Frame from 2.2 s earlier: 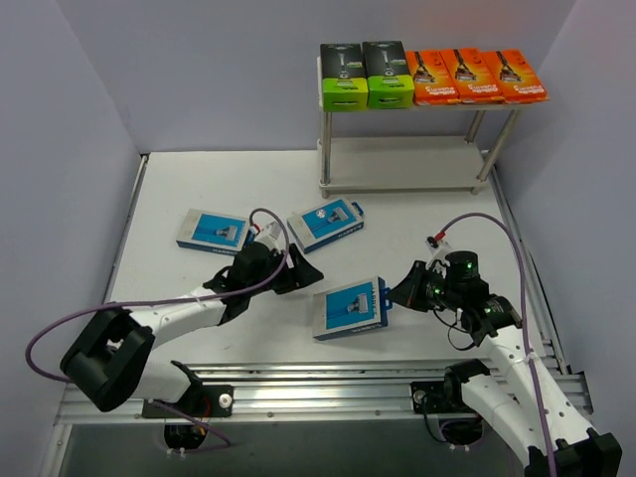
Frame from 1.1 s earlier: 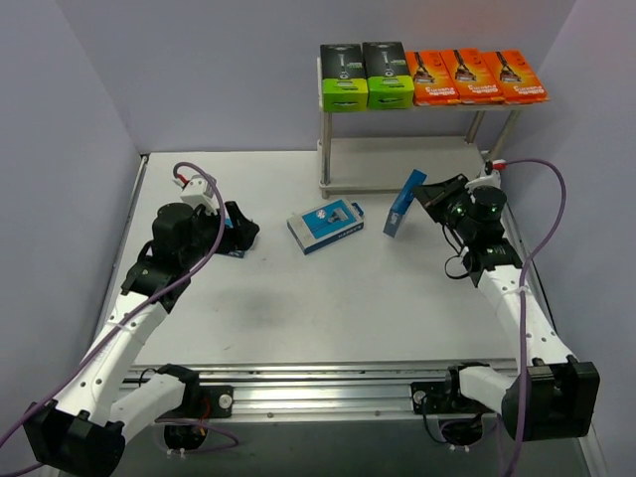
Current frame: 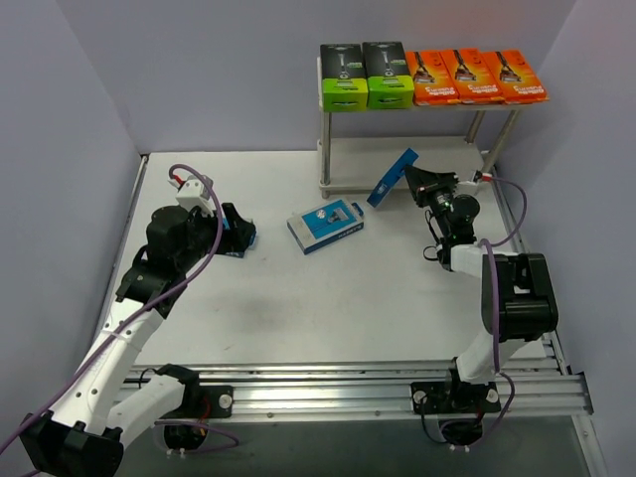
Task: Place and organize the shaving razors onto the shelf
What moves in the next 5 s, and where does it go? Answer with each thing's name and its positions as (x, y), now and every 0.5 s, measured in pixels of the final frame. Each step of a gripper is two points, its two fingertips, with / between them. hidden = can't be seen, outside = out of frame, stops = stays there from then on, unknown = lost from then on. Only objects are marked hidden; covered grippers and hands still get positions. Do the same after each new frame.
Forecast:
blue razor box: (393, 178) (394, 171) (400, 176) (406, 182) (415, 180) (427, 176) (440, 172) (454, 168) (459, 165) (457, 164) (456, 161)
robot's left gripper: (224, 224)/(253, 225) (224, 225)/(253, 226) (224, 225)/(253, 226) (226, 226)/(254, 227) (226, 227)/(255, 227) (227, 227)/(256, 228) (232, 230)/(260, 231) (240, 236)/(267, 238) stops
robot's right gripper: (407, 166)/(407, 168) (408, 152)/(408, 154) (432, 169)/(431, 171) (435, 199)/(434, 201) (440, 196)/(439, 198) (452, 196)/(452, 199) (462, 184)/(461, 187) (473, 186)/(472, 189) (471, 194)/(471, 196) (471, 189)/(470, 192) (468, 186)/(467, 189)

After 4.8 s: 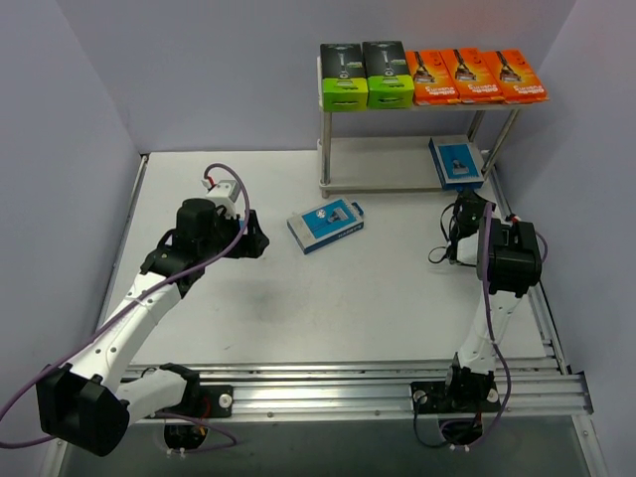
robot's left gripper: (240, 238)/(268, 241) (241, 238)/(268, 241) (242, 238)/(269, 241) (241, 238)/(269, 240) (235, 233)/(264, 236) (227, 230)/(256, 233) (229, 234)/(258, 236) (220, 231)/(250, 233) (197, 225)/(230, 224) stops
robot's right gripper: (469, 187)/(468, 191) (467, 183)/(466, 186) (465, 180)/(463, 188) (464, 177)/(458, 202) (463, 194)/(457, 221) (408, 227)/(415, 252) (335, 248)/(354, 260) (273, 240)/(294, 245) (241, 242)/(262, 248) (239, 232)/(254, 239) (244, 234)/(247, 235)

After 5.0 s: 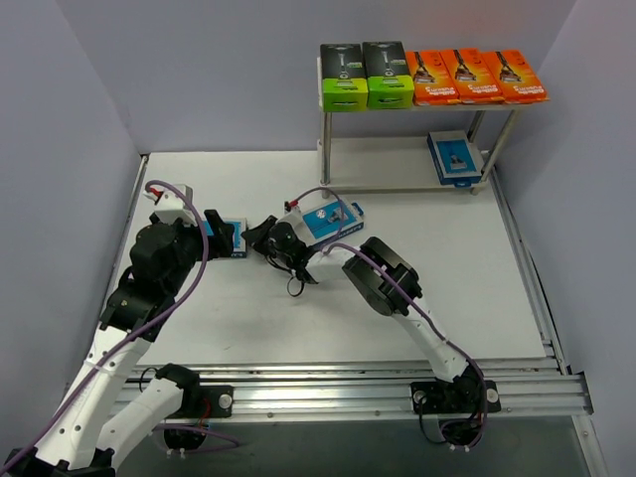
blue razor box: (214, 237) (233, 238) (261, 231) (327, 209) (382, 215) (394, 191) (404, 166) (397, 161) stops
robot's left gripper: (198, 225)/(232, 225) (201, 229)/(234, 229) (202, 228)/(235, 229) (207, 229)/(240, 231) (216, 231)/(248, 235) (221, 233)/(253, 237) (236, 238)/(268, 245) (248, 246)/(279, 256) (242, 243)/(273, 252) (227, 237)/(259, 243) (227, 237)/(259, 243)
robot's right gripper: (244, 234)/(247, 236) (262, 238)/(265, 239) (294, 223)/(297, 225) (366, 215)/(369, 218) (412, 229)/(414, 233) (422, 211)/(423, 215) (423, 185)/(424, 190) (416, 170)/(416, 185) (417, 167)/(419, 198) (440, 169)/(446, 197) (426, 186)/(432, 201)

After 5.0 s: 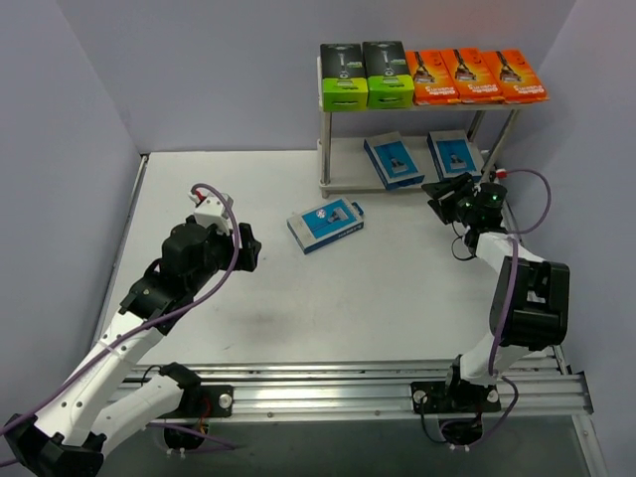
blue razor box: (394, 161) (394, 161) (394, 161) (394, 161) (394, 161) (396, 161) (401, 162) (408, 164) (414, 163) stops
robot's right gripper: (425, 187)/(430, 200) (414, 182)/(419, 192) (406, 184)/(410, 193) (406, 183)/(408, 188) (406, 184)/(407, 186) (406, 187)/(407, 189) (410, 188)/(410, 191) (415, 189)/(415, 191) (421, 188)/(420, 190) (422, 184)/(422, 187) (422, 182)/(422, 185)

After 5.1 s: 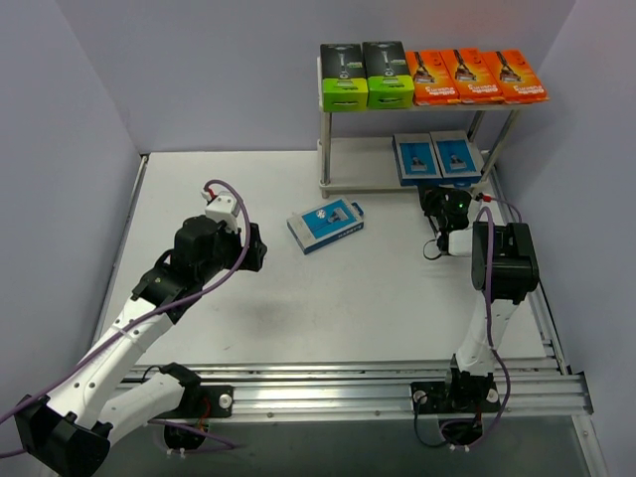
blue razor box with round sticker: (325, 225) (325, 225) (325, 225) (325, 225) (325, 225) (325, 225) (322, 225) (309, 228) (305, 231) stops
robot's left gripper: (234, 241)/(265, 247) (234, 241)/(265, 247) (230, 240)/(262, 245) (223, 236)/(255, 240) (225, 236)/(257, 241) (227, 236)/(259, 242) (229, 235)/(260, 241) (224, 234)/(256, 239) (222, 233)/(254, 239) (225, 235)/(257, 240) (228, 236)/(259, 241)
robot's right gripper: (422, 182)/(422, 185) (423, 174)/(421, 195) (411, 196)/(418, 218) (361, 254)/(378, 265) (343, 218)/(370, 229) (339, 214)/(367, 223) (337, 211)/(365, 218) (310, 250)/(333, 251) (331, 243)/(350, 249) (334, 247)/(346, 257) (337, 242)/(344, 251)

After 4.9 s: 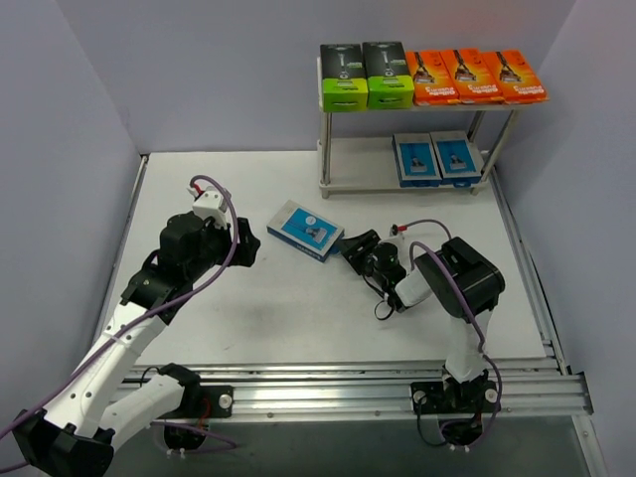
blue razor box with round sticker: (305, 231) (305, 231) (305, 230) (313, 232) (321, 232) (330, 234) (337, 246) (338, 249) (336, 247) stops
robot's right gripper: (337, 242)/(344, 251) (336, 241)/(339, 247) (335, 242)/(337, 245) (341, 247)/(342, 250) (349, 246)/(350, 248) (356, 237)/(357, 240) (365, 271)/(366, 274) (359, 272)/(362, 278) (357, 272)/(359, 277) (355, 271)/(356, 274) (354, 270)/(355, 272)

